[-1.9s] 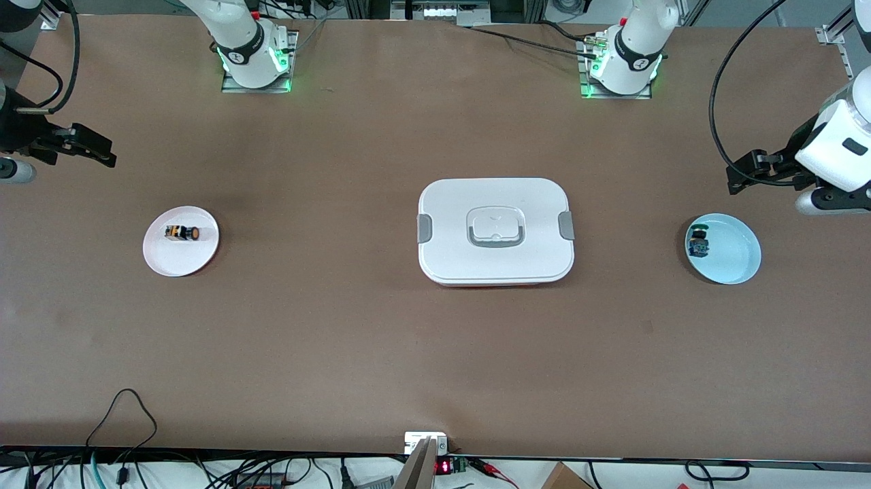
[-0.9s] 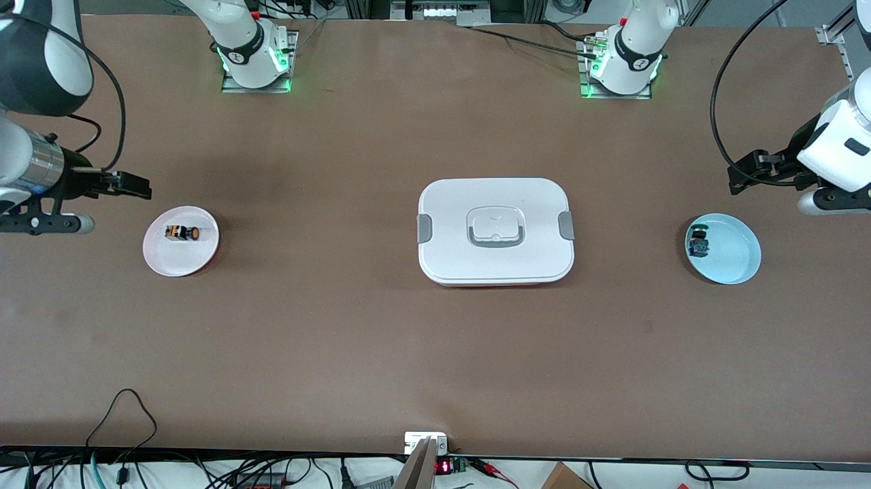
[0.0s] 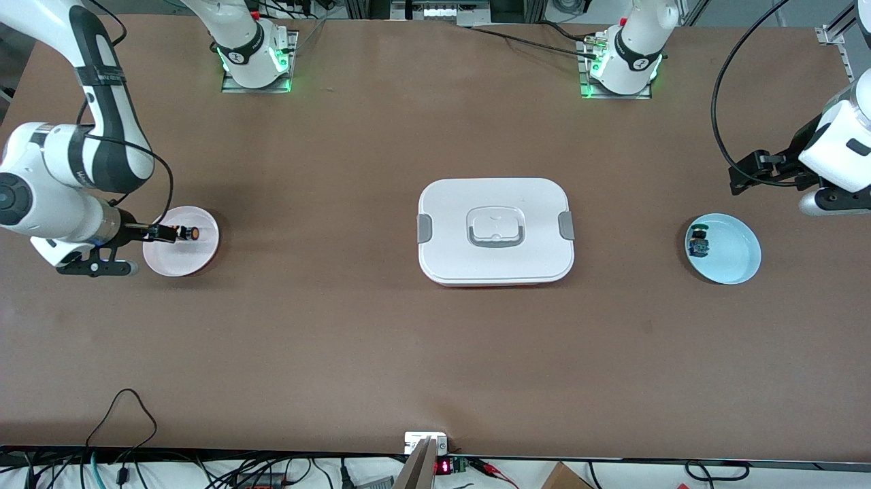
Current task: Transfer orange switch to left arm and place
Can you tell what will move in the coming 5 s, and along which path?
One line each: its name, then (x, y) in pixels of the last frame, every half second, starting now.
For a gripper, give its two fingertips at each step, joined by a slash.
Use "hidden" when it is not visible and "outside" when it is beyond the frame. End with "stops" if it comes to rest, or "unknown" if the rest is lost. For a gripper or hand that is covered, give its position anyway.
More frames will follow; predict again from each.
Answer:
orange and black switch: (182, 232) (182, 232) (182, 232) (182, 232) (182, 232) (182, 232) (183, 230) (187, 226) (192, 222) (197, 219) (244, 199)
robot's left gripper: (734, 189)/(794, 186) (734, 189)/(794, 186) (734, 189)/(795, 186) (734, 189)/(795, 186) (734, 189)/(795, 186) (735, 190)/(795, 186) (737, 191)/(796, 187) (736, 191)/(796, 188) (717, 193)/(772, 191) (685, 208)/(732, 208) (688, 179)/(698, 181)
robot's right gripper: (123, 234)/(164, 236) (134, 227)/(174, 229) (144, 229)/(181, 231) (156, 231)/(191, 232) (157, 229)/(192, 229) (158, 227)/(193, 227) (162, 228)/(189, 225) (158, 232)/(185, 228) (135, 234)/(166, 228) (162, 230)/(193, 222) (220, 228)/(250, 212)

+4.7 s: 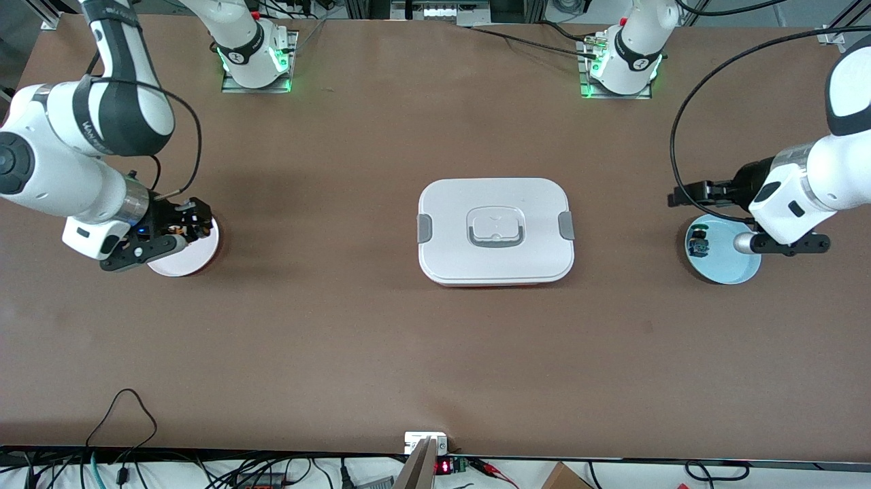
orange and black switch: (199, 217) (266, 190) (334, 162) (373, 150) (395, 147) (412, 145) (417, 141) (423, 137) stops
robot's left gripper: (669, 200)/(713, 201) (713, 193)/(699, 196) (625, 201)/(606, 218) (502, 210)/(496, 222) (439, 168)/(446, 176) (447, 144)/(455, 146) (438, 151)/(442, 149) (427, 152)/(432, 150) (429, 139)/(435, 149) (421, 144)/(427, 151) (419, 149)/(423, 153)
robot's right gripper: (171, 232)/(202, 222) (240, 223)/(269, 203) (329, 181)/(348, 148) (384, 156)/(390, 114) (405, 156)/(409, 110) (418, 166)/(422, 121) (424, 163)/(427, 118) (431, 159)/(433, 114) stops

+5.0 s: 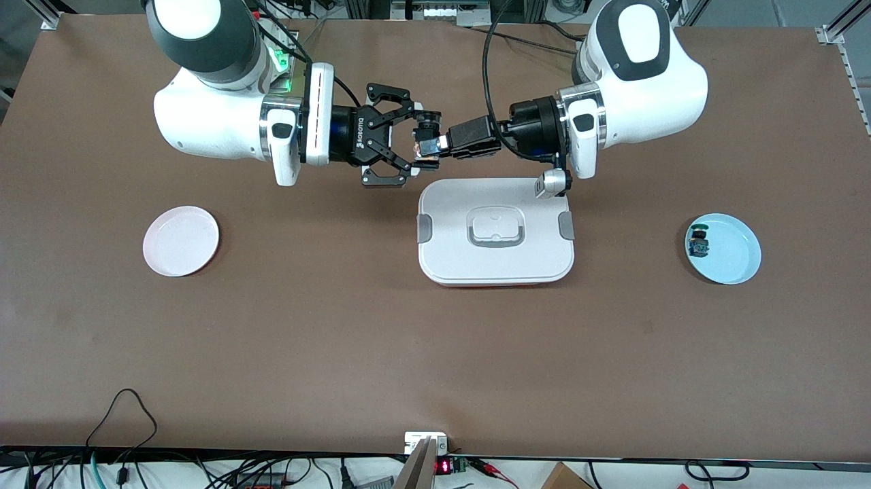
orange and black switch: (427, 140) (430, 139) (493, 153) (629, 176) (731, 187) (763, 210) (743, 232) (744, 241) (744, 244) stops
robot's left gripper: (419, 149)/(423, 153) (421, 150)/(425, 154) (473, 165)/(479, 171) (617, 184)/(628, 188) (722, 195)/(738, 196) (754, 221)/(770, 220) (733, 242)/(748, 241) (739, 250)/(754, 249) (735, 255)/(750, 255) (735, 259)/(768, 258) (764, 260)/(813, 256)
robot's right gripper: (436, 162)/(438, 117) (433, 167)/(435, 107) (416, 176)/(419, 116) (355, 193)/(355, 133) (309, 182)/(302, 125) (267, 179)/(268, 131) (223, 196)/(250, 168) (135, 186)/(182, 169) (78, 185)/(128, 183) (70, 189)/(120, 193) (75, 194)/(124, 197)

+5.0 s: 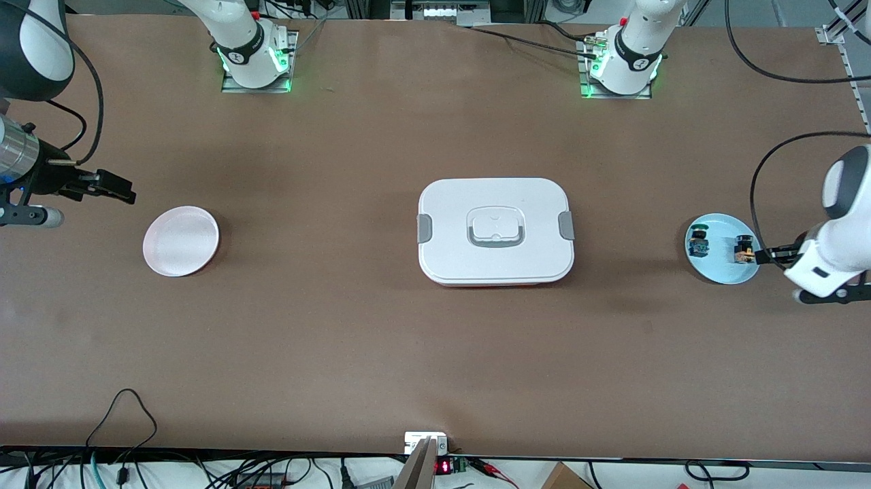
robot's left gripper: (765, 259)/(815, 254) (782, 250)/(838, 243) (771, 250)/(828, 247) (734, 226)/(792, 225) (734, 226)/(792, 225) (733, 224)/(790, 223) (730, 223)/(787, 221) (728, 222)/(785, 221) stops
robot's right gripper: (76, 193)/(124, 196) (77, 184)/(126, 187) (61, 181)/(112, 184) (54, 172)/(106, 175) (53, 163)/(106, 165) stops

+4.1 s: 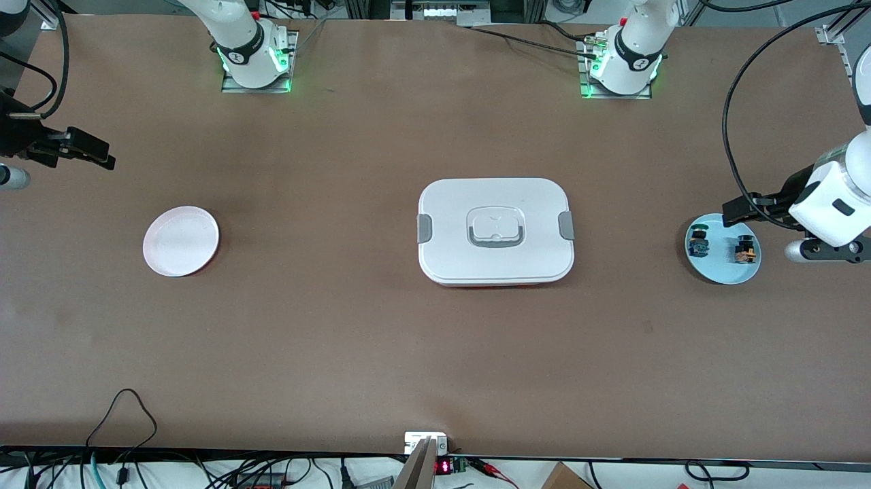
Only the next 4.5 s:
robot's left gripper: (726, 222)/(782, 221) (724, 221)/(779, 221) (724, 221)/(779, 221) (725, 220)/(779, 220) (725, 220)/(780, 219) (726, 219)/(780, 219) (726, 219)/(780, 219) (727, 219)/(781, 218) (770, 194)/(829, 191) (765, 188)/(825, 187)

